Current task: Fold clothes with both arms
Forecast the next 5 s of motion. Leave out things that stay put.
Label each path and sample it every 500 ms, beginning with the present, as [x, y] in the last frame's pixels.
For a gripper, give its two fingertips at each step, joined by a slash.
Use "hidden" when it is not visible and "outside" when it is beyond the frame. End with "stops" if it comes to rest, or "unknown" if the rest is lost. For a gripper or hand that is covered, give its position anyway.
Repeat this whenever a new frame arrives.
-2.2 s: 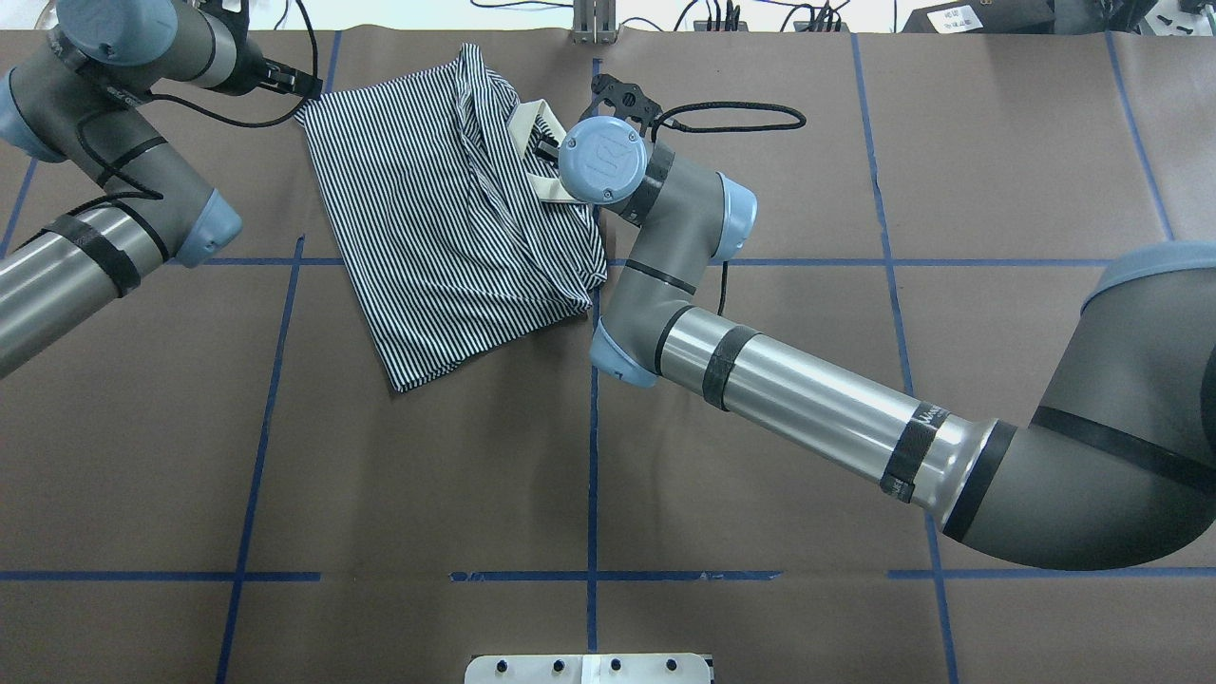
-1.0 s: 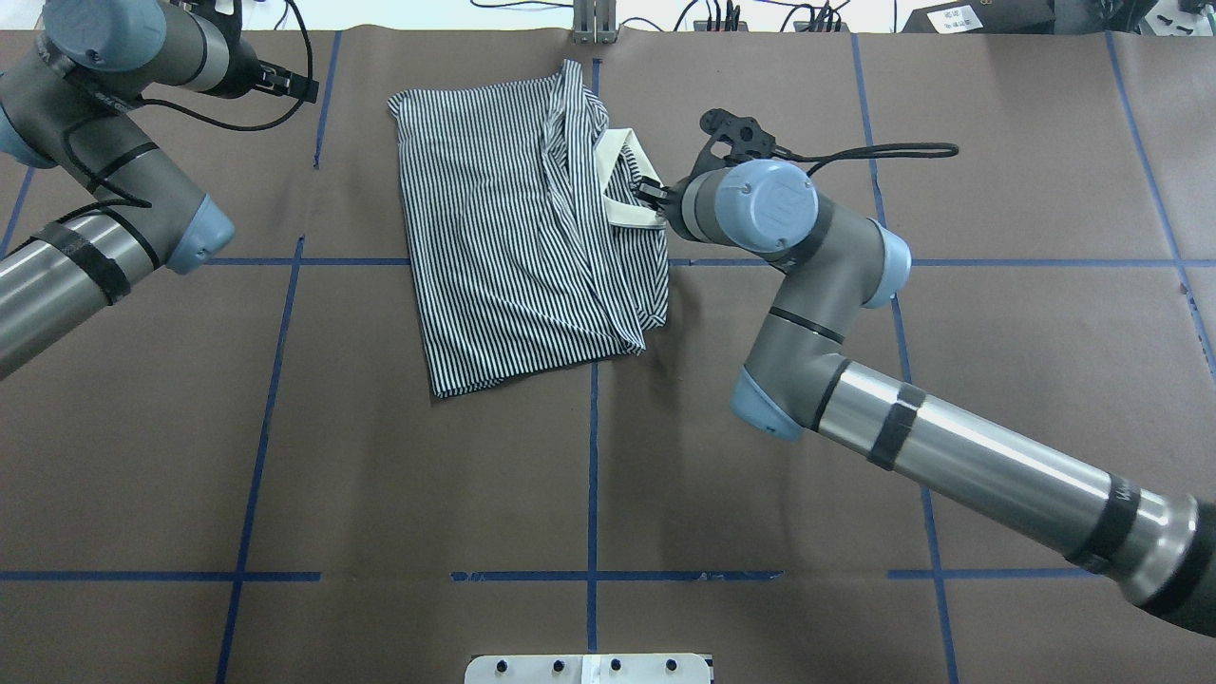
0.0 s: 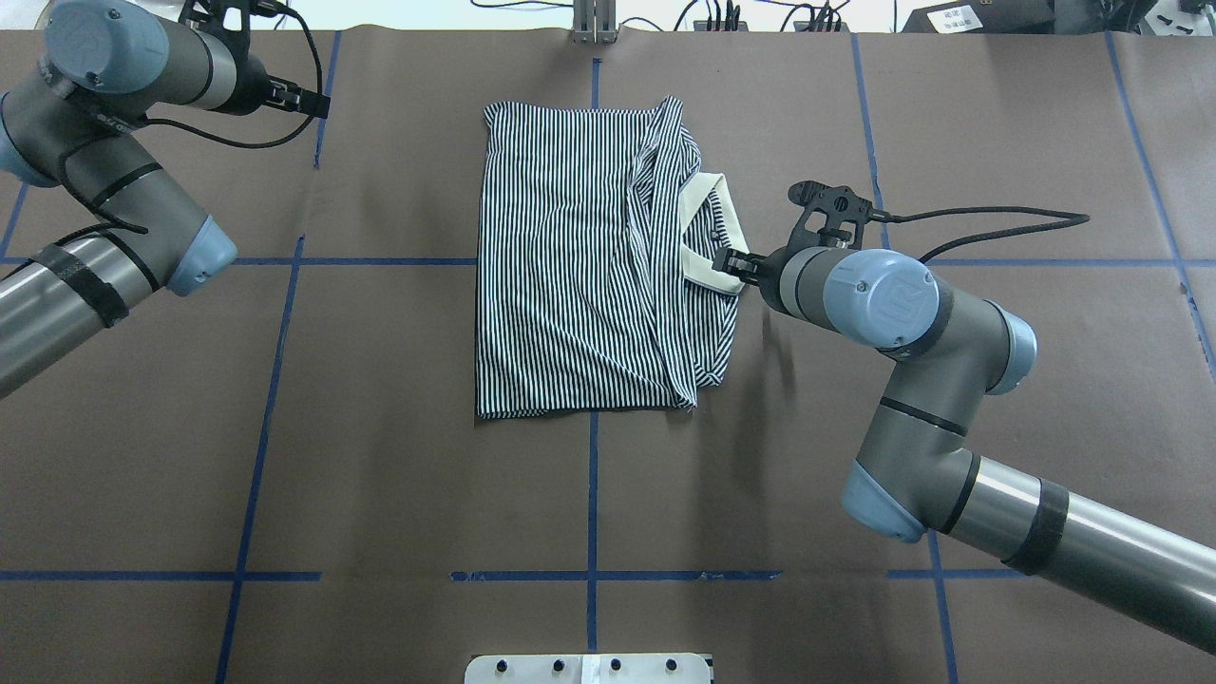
striped shirt with white collar: [600, 260] [600, 260] [600, 260] [600, 260] [600, 260] [600, 260] [600, 260] [600, 260] [603, 263] [610, 271] [617, 279]
robot's left gripper: [260, 87]/[323, 107] [264, 92]/[326, 111] [280, 108]/[342, 126] [288, 115]/[350, 132] [289, 116]/[350, 133] [292, 118]/[352, 136] [291, 121]/[352, 138] stops
robot's right gripper: [727, 263]/[774, 277] [683, 305]/[753, 307] [649, 375]/[716, 350] [654, 411]/[710, 382] [683, 401]/[694, 394] [683, 392]/[693, 386] [675, 396]/[701, 381] [678, 394]/[696, 383] [698, 387]/[699, 386] [750, 405]/[752, 405] [733, 419]/[758, 411]

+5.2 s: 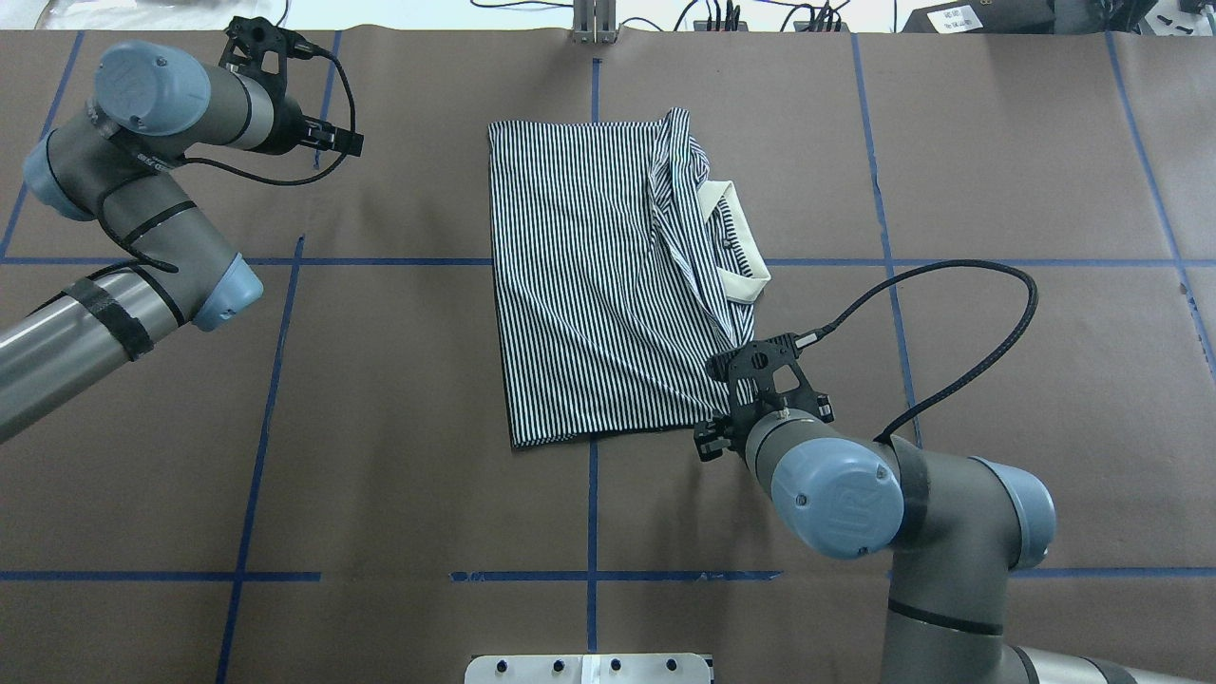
robot's left gripper: [296, 128]/[356, 146] [297, 136]/[357, 153] [300, 144]/[360, 157] [301, 147]/[361, 160] [302, 148]/[361, 161] [302, 148]/[361, 160] [303, 149]/[363, 162] [305, 151]/[364, 164] [308, 149]/[367, 162] [313, 145]/[373, 159] [318, 141]/[378, 154]
robot's right gripper: [721, 414]/[763, 400] [674, 333]/[745, 316] [650, 254]/[695, 246] [661, 254]/[684, 247] [673, 258]/[689, 253] [689, 256]/[689, 256] [723, 268]/[723, 268] [732, 267]/[737, 266] [713, 245]/[771, 230] [679, 204]/[744, 190] [681, 184]/[743, 173]

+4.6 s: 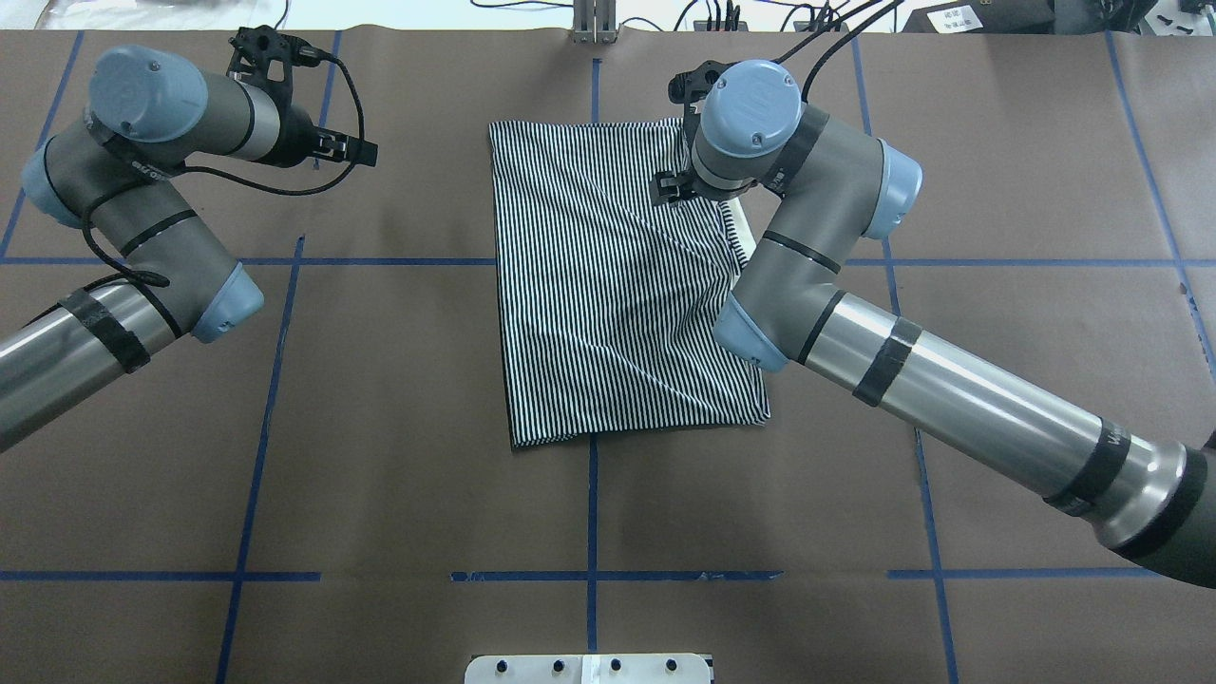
robot's left gripper: [314, 145]/[373, 158] [318, 141]/[379, 153] [324, 147]/[384, 160] [333, 153]/[393, 166] [379, 200]/[439, 203] [454, 308]/[517, 301] [487, 386]/[535, 370] [495, 415]/[533, 402] [502, 429]/[536, 418] stops
robot's right gripper: [676, 199]/[740, 186] [683, 184]/[745, 173] [715, 180]/[775, 165] [735, 176]/[797, 158] [746, 191]/[812, 176] [760, 221]/[829, 226] [765, 239]/[826, 265] stops

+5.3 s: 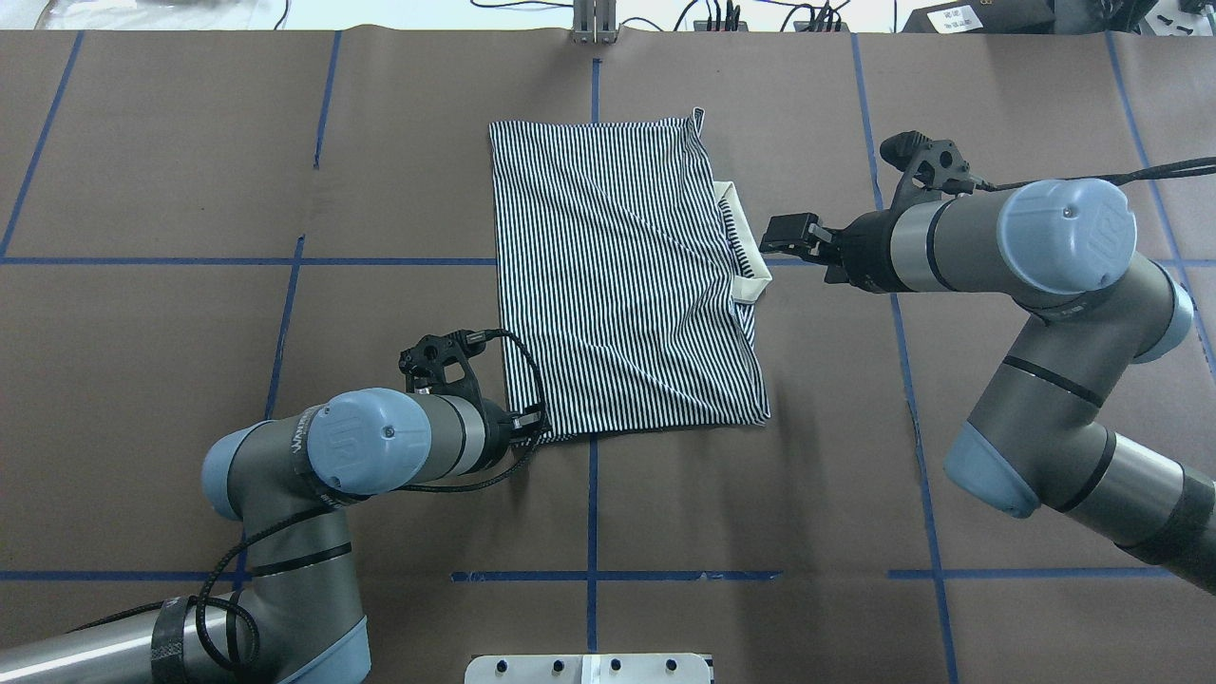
robot's left gripper: [511, 434]/[541, 424] [515, 433]/[537, 426] [530, 433]/[531, 433] [533, 433]/[534, 432] [536, 432]/[537, 431] [540, 432]/[541, 431] stops
robot's right gripper: [764, 244]/[823, 272] [764, 244]/[823, 272] [755, 255]/[810, 283] [709, 295]/[759, 328] [684, 343]/[735, 376] [684, 367]/[734, 398] [680, 366]/[728, 396] [685, 368]/[732, 396] [690, 369]/[733, 395] [706, 376]/[714, 381] [700, 373]/[702, 374]

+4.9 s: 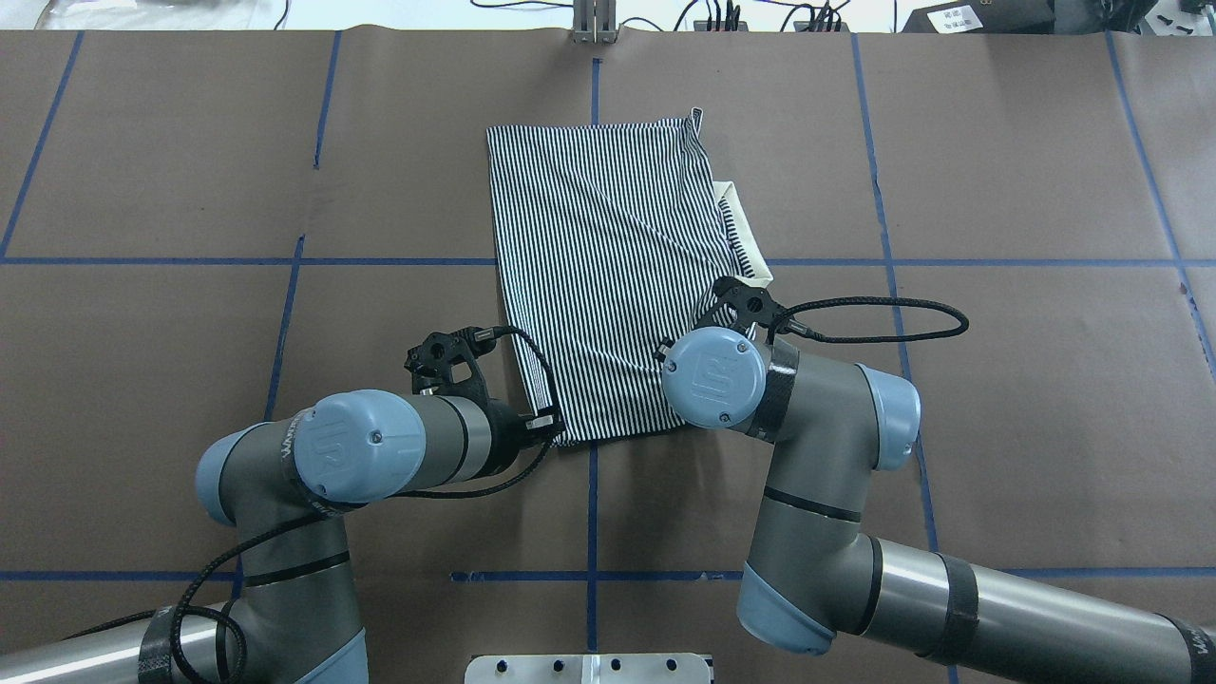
striped shirt with white collar: [621, 285] [612, 295] [598, 351] [594, 355] [594, 344] [595, 331] [595, 327] stops
robot's left gripper: [545, 430]/[546, 430] [544, 431]/[545, 431] [512, 454]/[513, 454] [485, 435]/[487, 435] [482, 331]/[484, 331] [484, 260]/[485, 260] [482, 242]/[483, 242] [477, 242]/[478, 241] [406, 200]/[456, 201] [352, 169]/[420, 177] [351, 169]/[419, 176]
robot's right gripper: [704, 375]/[706, 376] [692, 367]/[694, 368] [697, 407]/[699, 408] [686, 406]/[688, 408] [644, 308]/[646, 309] [628, 255]/[630, 256] [645, 255]/[646, 256] [646, 255]/[650, 258] [611, 237]/[648, 251] [567, 266]/[636, 277] [564, 307]/[631, 303]

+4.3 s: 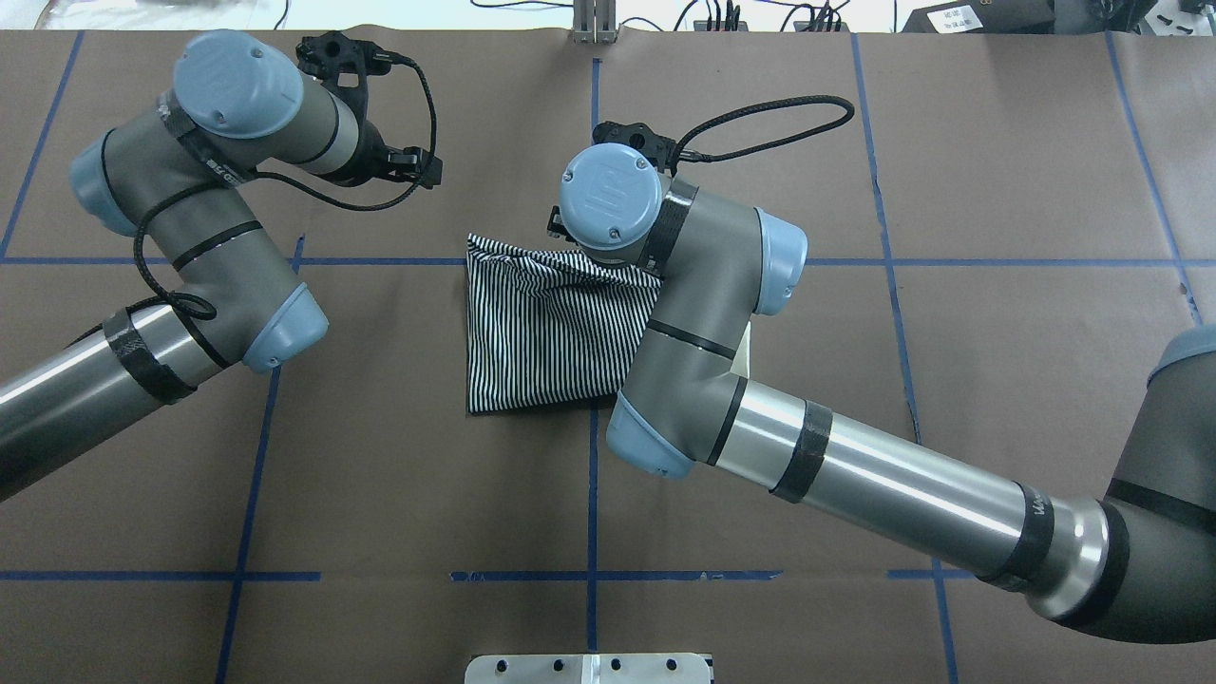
robot's left gripper: [362, 175]/[430, 182] [351, 169]/[419, 176] [351, 169]/[419, 176] [352, 168]/[420, 175] [361, 178]/[428, 181] [455, 251]/[522, 248] [488, 268]/[553, 265] [455, 239]/[518, 237] [402, 180]/[466, 184] [274, 130]/[343, 150] outside/[72, 115]
robot's right gripper: [583, 240]/[646, 258] [560, 299]/[628, 299] [580, 295]/[646, 289] [613, 231]/[676, 225] [646, 136]/[713, 130] [672, 112]/[739, 107] [683, 118]/[750, 113] [689, 122]/[756, 118] [702, 129]/[769, 125] [821, 151]/[889, 145] [1081, 177]/[1149, 163]

